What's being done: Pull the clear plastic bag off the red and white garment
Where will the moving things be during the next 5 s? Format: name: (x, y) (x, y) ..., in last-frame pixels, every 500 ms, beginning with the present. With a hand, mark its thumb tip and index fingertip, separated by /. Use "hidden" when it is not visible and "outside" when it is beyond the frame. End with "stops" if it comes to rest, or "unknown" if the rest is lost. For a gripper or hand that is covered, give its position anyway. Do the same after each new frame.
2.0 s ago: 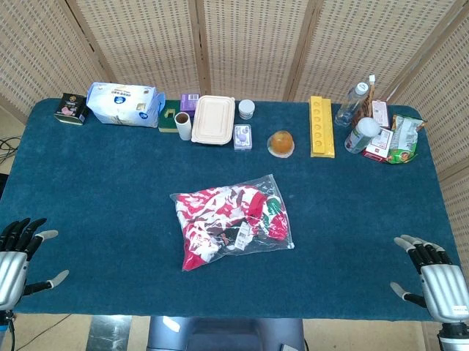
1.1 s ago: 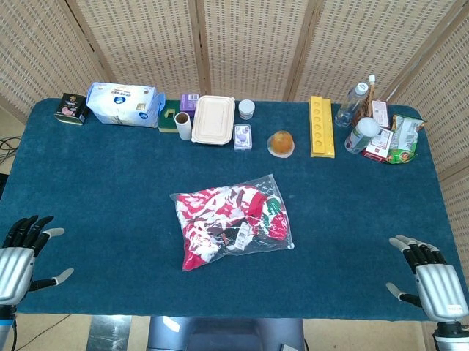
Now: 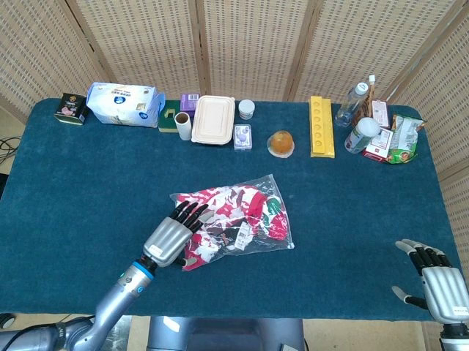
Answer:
clear plastic bag: (232, 221) (237, 212) (232, 202) (231, 203) (231, 203) (231, 202) (230, 201) (228, 204) (222, 214) (221, 209) (223, 205)
red and white garment: (229, 222) (234, 211) (229, 200) (228, 201) (228, 201) (228, 201) (229, 202) (228, 204) (226, 214) (227, 210) (230, 207)
left robot hand: (195, 260)/(213, 213) (205, 240)/(219, 195) (183, 207)/(196, 160) (183, 204)/(199, 156) (214, 221)/(240, 178) (240, 220)/(265, 186) (243, 218)/(264, 191) (243, 219)/(260, 196) (238, 218)/(253, 194) (231, 213)/(245, 186) (219, 212)/(238, 183)
right robot hand: (393, 287)/(396, 243) (393, 287)/(396, 243) (385, 285)/(387, 241) (388, 285)/(392, 241) (394, 285)/(400, 241) (404, 287)/(412, 243) (406, 288)/(416, 244) (403, 288)/(412, 243) (395, 286)/(402, 241) (382, 278)/(385, 233) (362, 258)/(362, 215)

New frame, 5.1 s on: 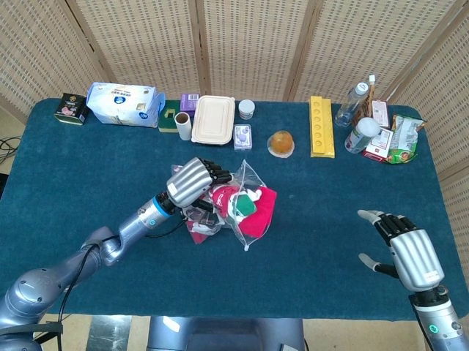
clear plastic bag: (224, 205) (238, 216) (243, 216) (244, 213) (245, 210) (248, 209) (250, 212) (249, 214) (248, 216) (249, 218) (249, 221)
red and white garment: (230, 207) (244, 217) (248, 217) (248, 214) (249, 211) (251, 211) (252, 212) (251, 214) (250, 216) (251, 218) (251, 221)
left robot hand: (218, 211)/(237, 183) (234, 220)/(254, 195) (239, 221)/(260, 196) (240, 218)/(261, 192) (241, 215)/(261, 189) (244, 215)/(263, 188) (246, 217)/(265, 189) (245, 219)/(264, 191) (244, 221)/(263, 193) (245, 222)/(265, 196) (245, 224)/(266, 197)
right robot hand: (360, 255)/(358, 212) (324, 249)/(316, 207) (296, 247)/(283, 206) (291, 243)/(279, 196) (292, 241)/(282, 188) (288, 240)/(280, 186) (282, 234)/(273, 186) (280, 229)/(280, 200) (282, 225)/(280, 199) (282, 226)/(279, 202) (284, 227)/(282, 206)

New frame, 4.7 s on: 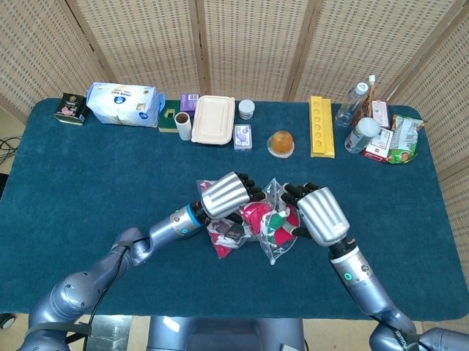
clear plastic bag: (249, 220) (250, 221) (249, 221) (249, 221) (253, 222) (257, 222) (261, 222) (263, 222) stops
red and white garment: (251, 220) (251, 221) (250, 221) (250, 221) (254, 222) (257, 221) (261, 220) (264, 220) (266, 221) stops
left robot hand: (245, 223)/(266, 197) (245, 224)/(266, 197) (245, 224)/(266, 197) (245, 223)/(266, 196) (248, 222)/(278, 190) (252, 217)/(282, 178) (221, 212)/(245, 175) (207, 206)/(226, 179) (212, 199)/(226, 181) (218, 195)/(228, 180) (221, 192)/(228, 180)
right robot hand: (284, 226)/(281, 204) (284, 228)/(282, 208) (283, 228)/(282, 209) (285, 226)/(286, 207) (288, 224)/(290, 208) (294, 221)/(295, 207) (307, 222)/(309, 208) (315, 224)/(317, 210) (320, 224)/(322, 211) (323, 224)/(325, 211) (325, 224)/(328, 211)

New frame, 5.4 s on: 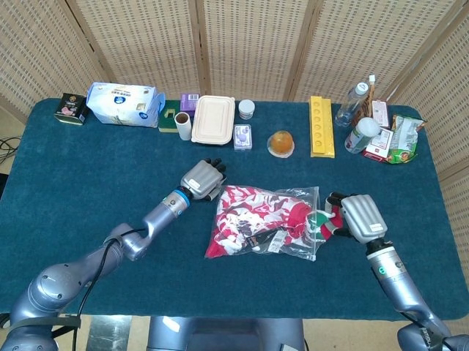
clear plastic bag: (265, 222) (266, 222) (268, 225) (268, 226) (267, 225) (268, 226) (270, 227) (270, 226) (267, 223) (260, 220) (243, 214)
red and white garment: (268, 221) (269, 221) (269, 222) (270, 222) (270, 222) (270, 223) (271, 223) (272, 222) (270, 221) (265, 219) (258, 216)
left robot hand: (219, 190)/(224, 181) (220, 195)/(227, 182) (225, 194)/(231, 183) (227, 194)/(232, 183) (224, 195)/(228, 179) (224, 195)/(230, 178) (230, 194)/(237, 181) (232, 193)/(238, 182) (229, 192)/(233, 182) (216, 191)/(221, 181) (192, 189)/(195, 180)

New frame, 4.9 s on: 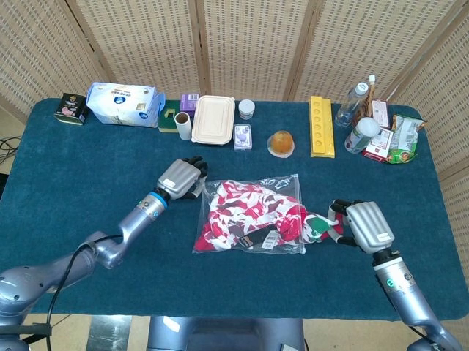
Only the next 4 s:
clear plastic bag: (251, 216) (224, 208) (187, 201) (156, 199) (133, 203) (148, 222) stops
red and white garment: (260, 218) (253, 211) (260, 210) (272, 213) (279, 215) (274, 220) (269, 221) (274, 221) (275, 222)
left robot hand: (201, 189)/(204, 181) (166, 188)/(169, 179) (128, 184)/(131, 174) (99, 177)/(100, 167) (82, 175)/(82, 159) (106, 203)/(105, 153) (91, 208)/(85, 158) (72, 213)/(56, 162) (68, 236)/(50, 187)
right robot hand: (329, 231)/(331, 218) (337, 228)/(340, 216) (355, 223)/(359, 211) (373, 220)/(377, 208) (383, 221)/(386, 208) (355, 236)/(353, 219) (332, 254)/(328, 220) (340, 252)/(343, 206) (355, 252)/(365, 212)

